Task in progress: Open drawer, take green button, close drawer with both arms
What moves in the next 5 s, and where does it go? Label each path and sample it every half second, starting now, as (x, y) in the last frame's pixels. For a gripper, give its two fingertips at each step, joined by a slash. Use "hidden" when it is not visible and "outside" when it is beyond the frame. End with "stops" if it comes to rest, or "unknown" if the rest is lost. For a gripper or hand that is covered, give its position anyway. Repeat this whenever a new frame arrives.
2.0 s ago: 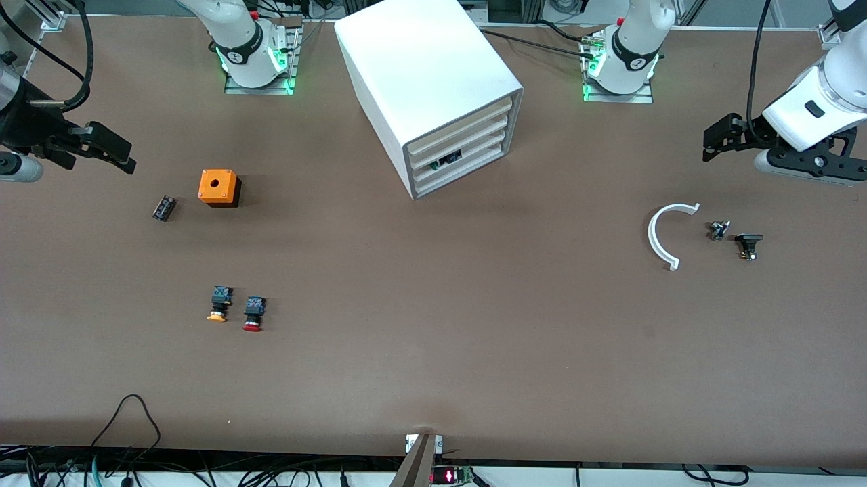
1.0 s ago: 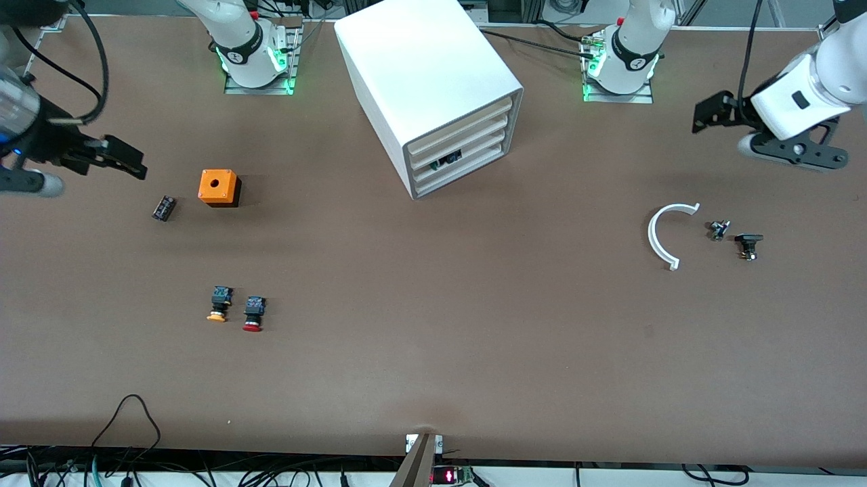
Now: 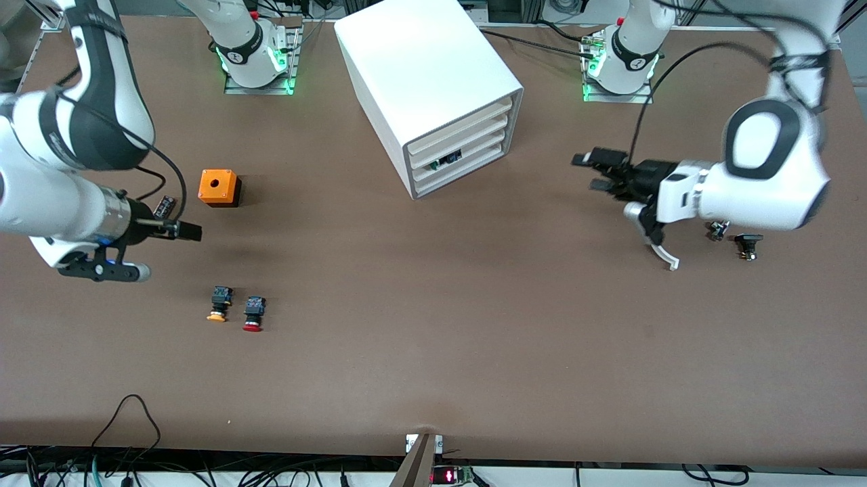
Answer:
white drawer: (440, 134) (440, 134) (440, 134) (440, 134) (440, 134) (440, 134) (448, 144) (464, 164) (478, 181) stops
green push button: (446, 160) (446, 160) (446, 160) (446, 160) (446, 160) (447, 161) (455, 173) (472, 197) (486, 218) stops
robot's left gripper: (573, 160)/(589, 183) (524, 171)/(529, 193) (491, 158)/(494, 177) (475, 151)/(477, 165) (469, 145)/(470, 156) (467, 146)/(467, 148) (475, 159)/(475, 161) (502, 194)/(502, 196) (509, 205)/(509, 207) (520, 205)/(522, 217) (533, 199)/(540, 216)
robot's right gripper: (153, 231)/(197, 236) (175, 249)/(215, 257) (219, 251)/(258, 263) (245, 255)/(282, 272) (261, 259)/(296, 280) (274, 264)/(308, 289) (293, 267)/(324, 295) (315, 274)/(341, 305) (360, 270)/(385, 301) (398, 261)/(421, 292) (444, 232)/(468, 263)

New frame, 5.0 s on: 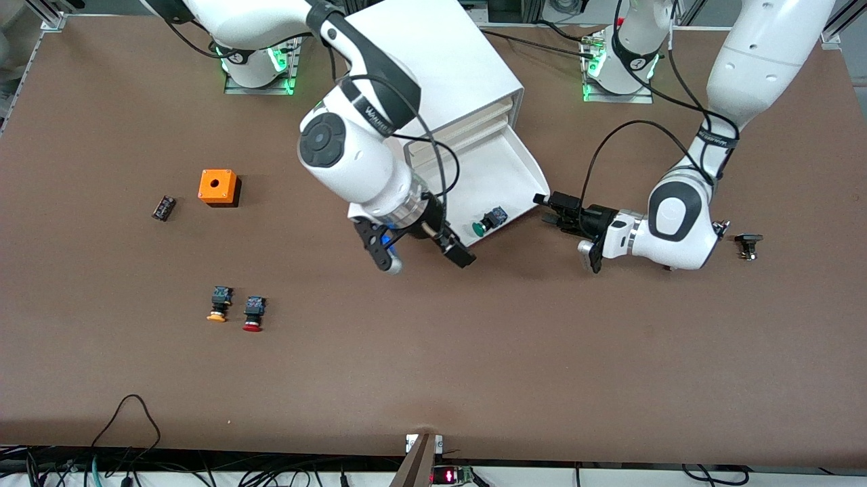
green push button: (489, 221) (489, 221) (489, 221) (489, 221) (489, 221) (489, 221) (474, 227) (422, 256) (353, 285) (306, 304) (287, 313)
robot's left gripper: (534, 199)/(541, 216) (568, 196)/(589, 213) (604, 181)/(645, 194) (652, 172)/(703, 181) (705, 177)/(756, 178) (713, 160)/(765, 167) (710, 159)/(763, 166) (710, 159)/(763, 166) (710, 158)/(762, 165) (700, 154)/(752, 159) (696, 152)/(748, 157)
robot's right gripper: (445, 230)/(469, 261) (473, 208)/(496, 238) (480, 205)/(502, 233) (482, 209)/(503, 236) (486, 211)/(503, 232) (489, 214)/(499, 225) (483, 210)/(494, 222) (415, 250)/(429, 260) (338, 284)/(354, 289) (300, 296)/(317, 297) (278, 308)/(293, 309)

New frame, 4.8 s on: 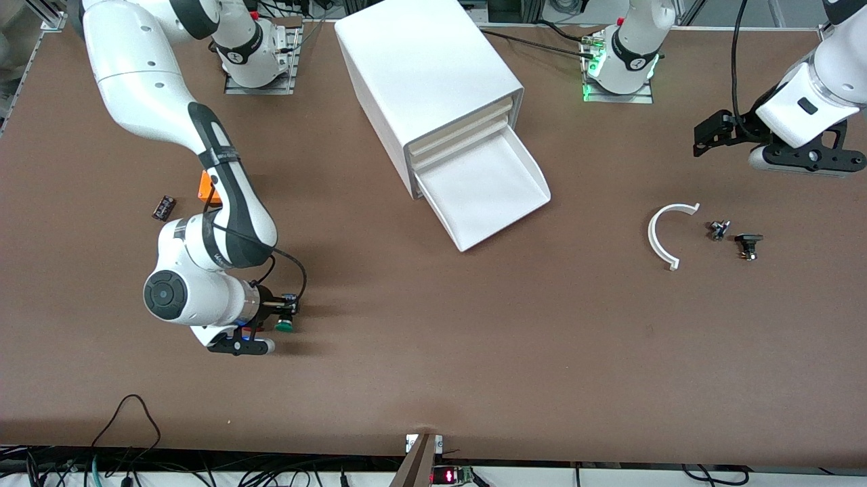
white drawer: (481, 187) (481, 187) (481, 187) (481, 187) (481, 187) (481, 187) (481, 187) (472, 176) (462, 163) (451, 147) (443, 137)
robot's left gripper: (696, 152)/(748, 157) (696, 152)/(748, 157) (663, 153)/(715, 153) (612, 202)/(657, 194) (566, 229)/(603, 212) (522, 231)/(553, 211) (507, 237)/(537, 219) (497, 233)/(527, 216) (479, 217)/(509, 202) (463, 201)/(493, 185) (452, 186)/(481, 171)
robot's right gripper: (281, 307)/(297, 308) (281, 307)/(296, 309) (259, 315)/(292, 317) (201, 318)/(243, 317) (145, 282)/(190, 284) (103, 213)/(153, 216) (68, 168)/(120, 172) (79, 150)/(133, 152) (93, 149)/(148, 149) stops

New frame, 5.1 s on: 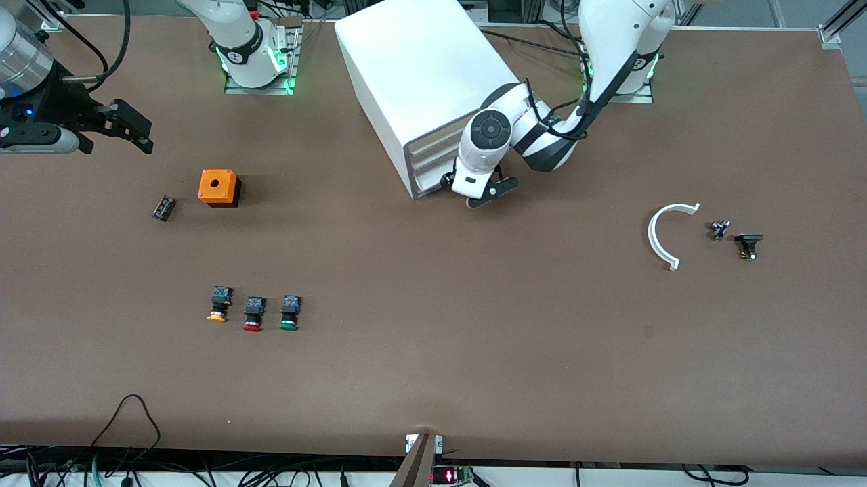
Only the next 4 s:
robot's left gripper: (451, 183)/(481, 168) (450, 178)/(479, 163) (449, 178)/(479, 164) (480, 198)/(516, 186) (553, 214)/(596, 211) (636, 214)/(683, 222) (690, 167)/(740, 175) (705, 162)/(758, 172) (708, 164)/(761, 173)

